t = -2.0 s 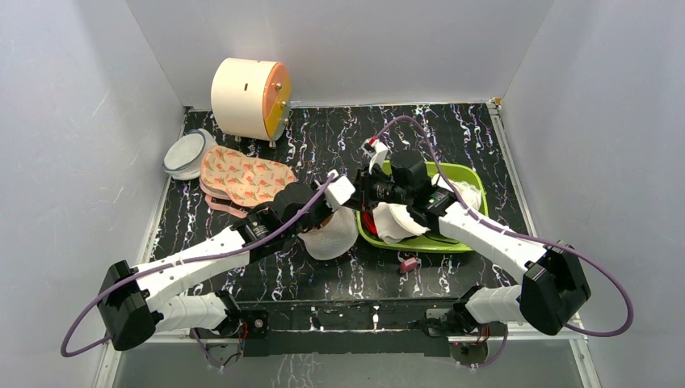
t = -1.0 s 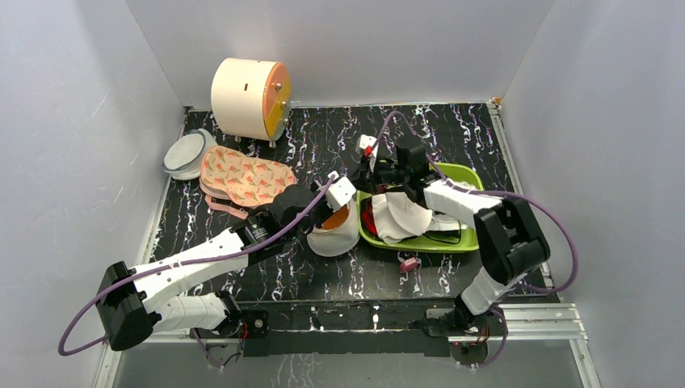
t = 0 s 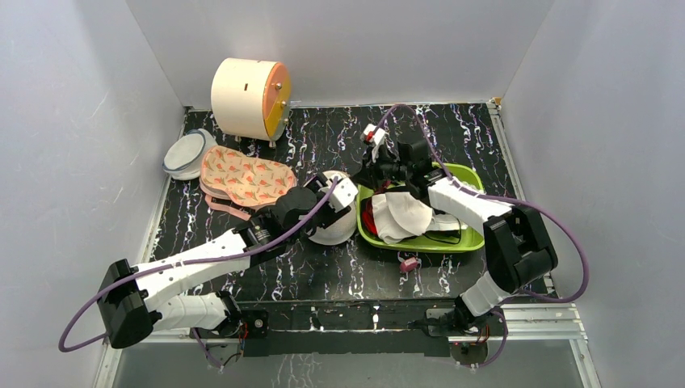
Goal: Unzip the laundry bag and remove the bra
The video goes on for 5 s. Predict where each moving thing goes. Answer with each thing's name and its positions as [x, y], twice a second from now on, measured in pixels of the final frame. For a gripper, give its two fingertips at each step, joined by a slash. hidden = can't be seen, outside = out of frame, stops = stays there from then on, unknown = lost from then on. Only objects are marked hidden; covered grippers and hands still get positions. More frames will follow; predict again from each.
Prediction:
white mesh laundry bag: [330, 208] [327, 221] [327, 220] [328, 219] [331, 217] [329, 220] [328, 220] [329, 220] [329, 220] [323, 220] [317, 219]
robot's left gripper: [328, 186]/[339, 200] [326, 186]/[340, 203] [332, 195]/[333, 197] [329, 192]/[329, 192] [328, 190]/[328, 190] [325, 192]/[325, 192] [323, 186]/[323, 186] [320, 181]/[320, 181] [320, 184]/[320, 184] [321, 176]/[321, 176] [310, 181]/[310, 181]
robot's right gripper: [349, 178]/[349, 178] [344, 200]/[344, 200] [341, 203]/[341, 203] [349, 193]/[349, 193] [348, 175]/[348, 175] [332, 177]/[332, 177] [342, 186]/[344, 174] [364, 170]/[388, 153] [345, 194]/[367, 206] [319, 221]/[343, 235] [334, 228]/[346, 232]

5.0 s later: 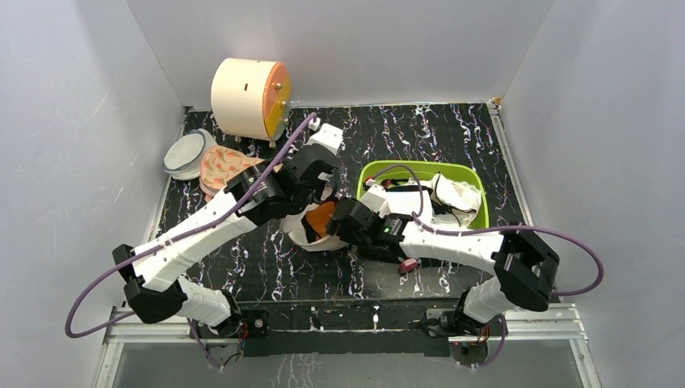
orange bra: [322, 220] [328, 219] [333, 215] [334, 215] [334, 214] [334, 213] [334, 214] [334, 214] [332, 211] stops
robot's left gripper: [312, 181]/[312, 181] [275, 181]/[275, 181] [267, 202]/[267, 202] [255, 201]/[272, 201] [283, 172]/[311, 183] [310, 176]/[326, 193] [315, 192]/[324, 203] [322, 194]/[322, 194] stops
robot's right gripper: [330, 227]/[345, 232] [347, 215]/[351, 214] [343, 211]/[345, 210] [344, 202]/[349, 199] [345, 193]/[367, 180] [352, 229]/[369, 204] [340, 240]/[346, 207] [329, 227]/[334, 212] [329, 213]/[336, 200] [325, 210]/[336, 193] [327, 212]/[340, 196]

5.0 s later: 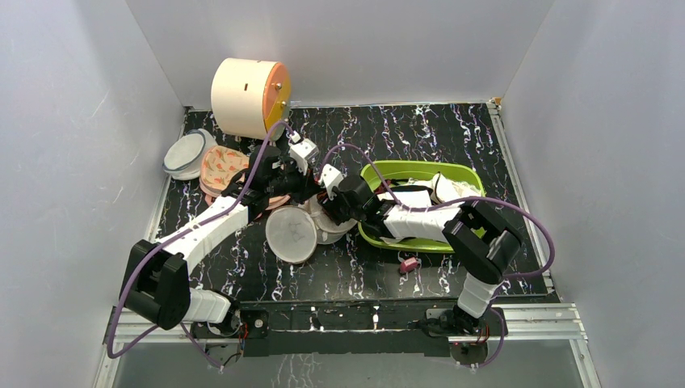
orange bra: [333, 206] [333, 207] [333, 207] [334, 206] [337, 190] [370, 172] [422, 173] [421, 192] [415, 202] stops
robot's right gripper: [328, 209]/[336, 200] [332, 201]/[332, 201] [332, 202]/[332, 202] [331, 191]/[331, 191] [349, 162]/[349, 162] [380, 128]/[380, 128] [444, 145]/[444, 145] [407, 194]/[407, 194] [398, 195]/[398, 195] [393, 181]/[426, 173] [363, 200]/[385, 185]

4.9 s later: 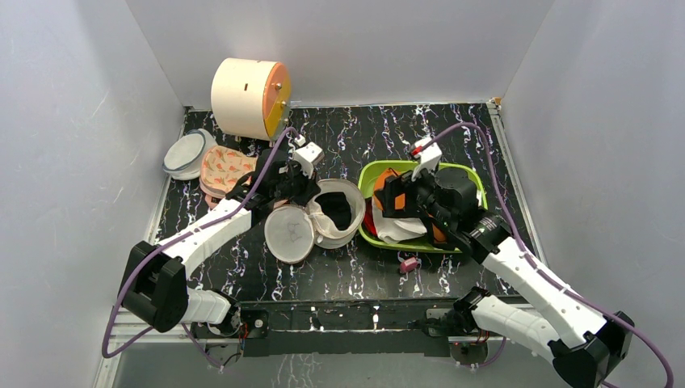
black bra: [334, 209] [334, 209] [334, 209] [333, 209] [334, 209] [335, 210] [333, 206] [335, 208] [339, 204] [349, 196] [383, 168]
robot's right gripper: [375, 192]/[404, 177] [343, 209]/[352, 202] [334, 205]/[343, 202] [332, 201]/[339, 200] [325, 197]/[341, 196] [333, 200]/[337, 200] [330, 195]/[330, 195] [330, 196]/[330, 196] [340, 184]/[340, 184] [359, 168]/[359, 168] [409, 137]/[409, 137]

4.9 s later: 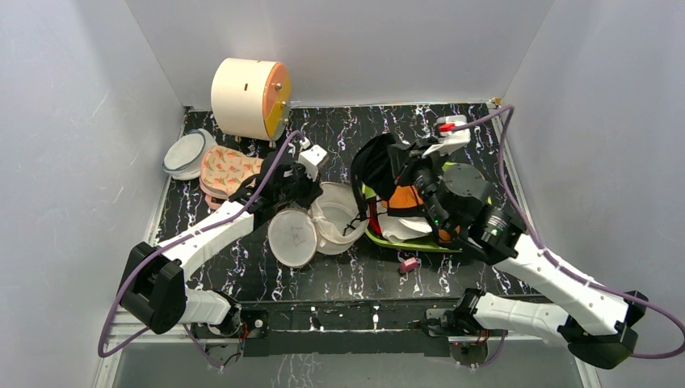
black bra: [377, 170] [425, 151] [466, 146] [446, 148] [438, 125] [446, 102] [439, 152] [430, 186] [431, 196] [433, 193] [434, 191]
robot's right gripper: [391, 145]/[391, 145] [447, 123]/[447, 123] [495, 119]/[495, 119] [435, 125]/[435, 125] [462, 80]/[462, 80] [467, 72]/[467, 72] [459, 131]/[459, 131] [437, 173]/[437, 173] [443, 198]/[443, 198] [439, 191]/[450, 195] [434, 181]/[465, 191]

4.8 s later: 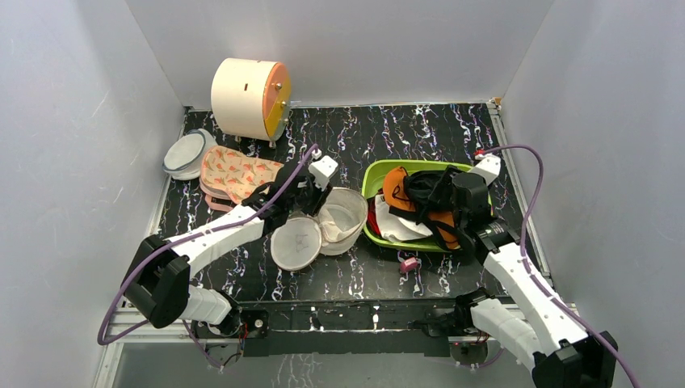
white mesh laundry bag: [320, 228] [320, 228] [320, 228] [320, 228] [320, 228] [320, 228] [320, 227] [320, 227] [317, 230] [311, 238] [304, 240]
robot's left gripper: [318, 194]/[325, 200] [305, 181]/[328, 199] [290, 169]/[318, 187] [246, 167]/[281, 174] [233, 168]/[269, 172] [231, 167]/[267, 170] [225, 167]/[262, 168] [224, 168]/[261, 168] [221, 168]/[257, 168] [188, 172]/[228, 163] [193, 171]/[233, 163]
robot's right gripper: [439, 185]/[457, 192] [431, 182]/[462, 189] [406, 191]/[434, 194] [375, 185]/[402, 178] [310, 243]/[331, 215] [311, 273]/[311, 241] [313, 275]/[304, 251] [300, 263]/[295, 252] [290, 252]/[290, 252] [281, 242]/[281, 242] [298, 223]/[298, 223]

